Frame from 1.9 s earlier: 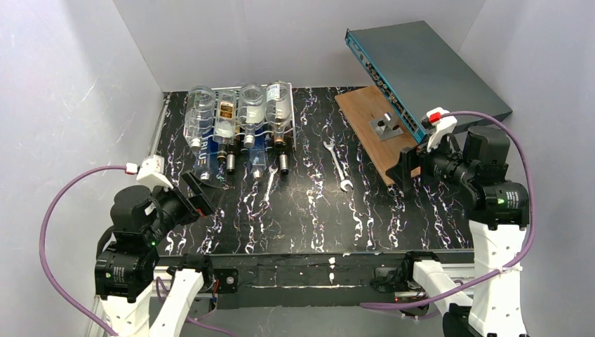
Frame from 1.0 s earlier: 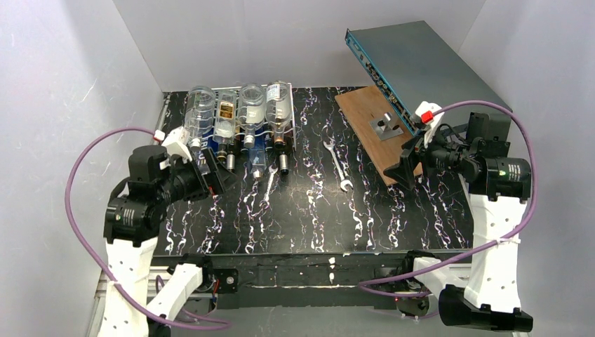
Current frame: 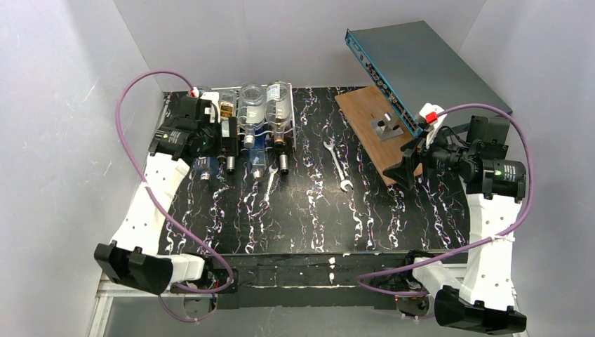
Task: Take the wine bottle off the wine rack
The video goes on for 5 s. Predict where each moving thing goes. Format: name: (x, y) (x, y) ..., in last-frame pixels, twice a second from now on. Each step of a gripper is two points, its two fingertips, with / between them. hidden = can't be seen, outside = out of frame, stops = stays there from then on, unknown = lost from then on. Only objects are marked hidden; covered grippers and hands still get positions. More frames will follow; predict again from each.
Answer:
square glass bottle with black-gold label: (225, 121) (225, 121) (225, 121) (225, 121) (225, 121) (224, 121) (222, 121) (218, 124) (218, 129) stops
left gripper: (236, 147)/(218, 153) (235, 147)/(217, 151) (233, 148)/(217, 151) (230, 148)/(217, 151) (229, 149)/(217, 151) (225, 149)/(214, 151) (222, 149)/(211, 152) (218, 147)/(207, 151) stops
right gripper: (383, 172)/(409, 190) (381, 175)/(407, 193) (381, 175)/(407, 193) (381, 175)/(407, 193) (381, 175)/(407, 193) (381, 175)/(407, 193) (381, 176)/(407, 194) (381, 177)/(407, 195) (381, 180)/(407, 196) (378, 184)/(406, 199) (362, 187)/(390, 200)

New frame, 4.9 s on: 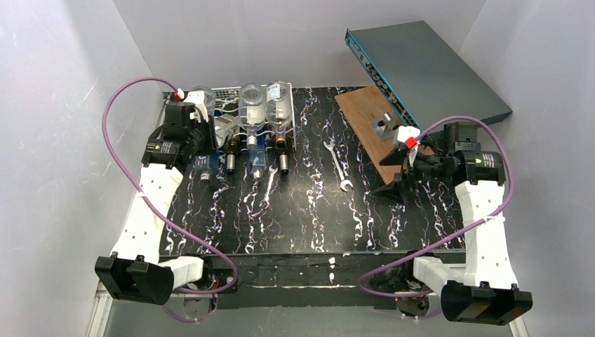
right gripper: (373, 192)/(403, 205) (326, 172)/(345, 186) (279, 152)/(287, 167) (231, 133)/(229, 148) (223, 127)/(221, 144) (219, 124)/(219, 142) (216, 121)/(218, 141) (213, 121)/(216, 141) (212, 121)/(215, 142) (211, 121)/(214, 143) (209, 127)/(213, 148)

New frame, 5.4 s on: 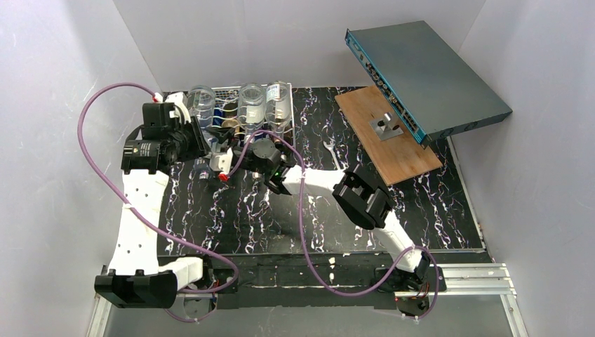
square glass bottle with black-gold label: (213, 143) (214, 151) (230, 166) (259, 187) (283, 191) (304, 185) (322, 171) (318, 147) (311, 116) (311, 108) (313, 106)
left gripper: (206, 149)/(197, 157) (204, 158)/(196, 168) (215, 168)/(207, 179) (240, 184)/(232, 194) (254, 178)/(241, 192) (252, 172)/(234, 190) (241, 172)/(224, 194) (238, 183)/(221, 206) (238, 180)/(222, 205) (239, 176)/(223, 200) (239, 176)/(223, 200)
right gripper: (208, 131)/(212, 152) (207, 140)/(211, 160) (225, 154)/(227, 177) (254, 176)/(256, 206) (277, 179)/(274, 207) (302, 174)/(295, 196) (323, 160)/(312, 175) (319, 137)/(307, 151) (313, 107)/(300, 119) (313, 101)/(299, 109) (315, 96)/(300, 103)

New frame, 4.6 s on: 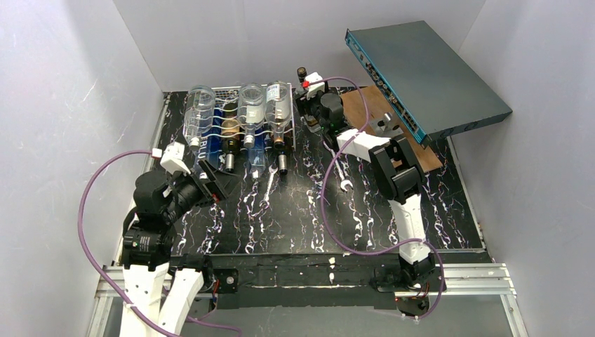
left gripper: (239, 176)/(223, 199) (239, 176)/(223, 200) (238, 177)/(222, 201) (239, 176)/(222, 199) (240, 173)/(223, 194) (230, 166)/(219, 182) (218, 159)/(211, 175) (219, 152)/(202, 164) (218, 144)/(200, 152) (214, 140)/(195, 146) (209, 139)/(191, 144)
right gripper: (313, 100)/(299, 108) (315, 95)/(300, 102) (317, 91)/(301, 95) (319, 90)/(309, 99) (321, 96)/(325, 116) (340, 149)/(359, 161) (359, 193)/(381, 206) (363, 198)/(384, 213) (364, 196)/(385, 212) stops

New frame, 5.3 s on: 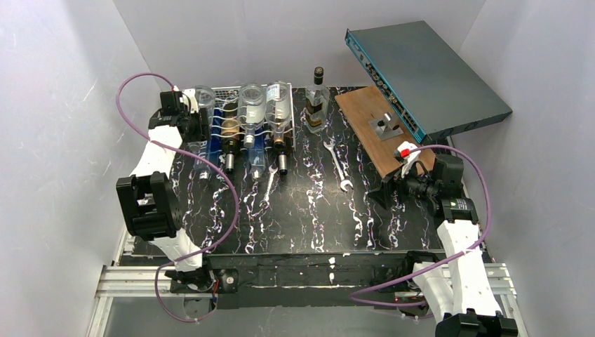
round clear bottle with silver cap: (199, 115) (199, 115) (199, 116) (199, 117) (196, 117) (196, 123) (201, 138) (224, 154) (244, 168) (270, 184) (297, 201)
left gripper: (207, 137)/(189, 142) (206, 139)/(188, 143) (203, 141)/(188, 145) (202, 143)/(188, 147) (202, 146)/(189, 151) (205, 157)/(192, 165) (210, 177)/(197, 186) (232, 185)/(215, 195) (246, 197)/(226, 208) (268, 212)/(249, 218) (293, 228)/(275, 227)
right gripper: (367, 194)/(387, 209) (367, 194)/(387, 209) (367, 194)/(387, 209) (367, 194)/(387, 209) (367, 194)/(387, 209) (367, 194)/(387, 210) (368, 195)/(388, 210) (369, 196)/(389, 213) (368, 201)/(389, 217) (369, 199)/(383, 220) (370, 194)/(375, 222)

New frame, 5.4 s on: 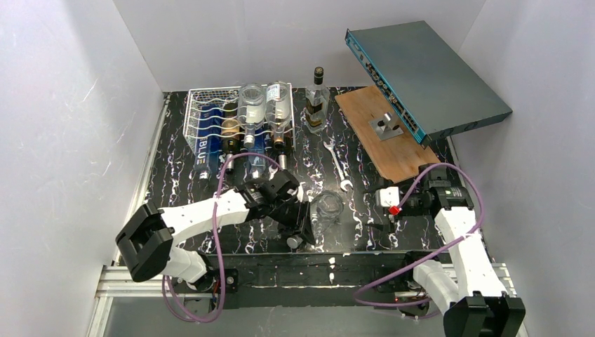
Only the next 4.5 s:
round clear bottle with silver cap: (320, 214) (328, 209) (333, 207) (333, 205) (332, 202) (330, 200) (328, 198) stops
left gripper: (312, 241)/(296, 235) (324, 235)/(305, 228) (332, 231)/(311, 222) (332, 226)/(311, 217) (332, 219)/(312, 215) (338, 209)/(318, 219) (340, 203)/(323, 220) (340, 191)/(323, 207) (331, 186)/(314, 199) (307, 188)/(287, 199)
right gripper: (372, 191)/(368, 224) (345, 196)/(356, 229) (332, 193)/(345, 223) (328, 189)/(340, 222) (326, 185)/(335, 218) (326, 180)/(334, 214) (326, 178)/(332, 212) (328, 178)/(331, 210) (335, 179)/(333, 207) (342, 180)/(338, 207)

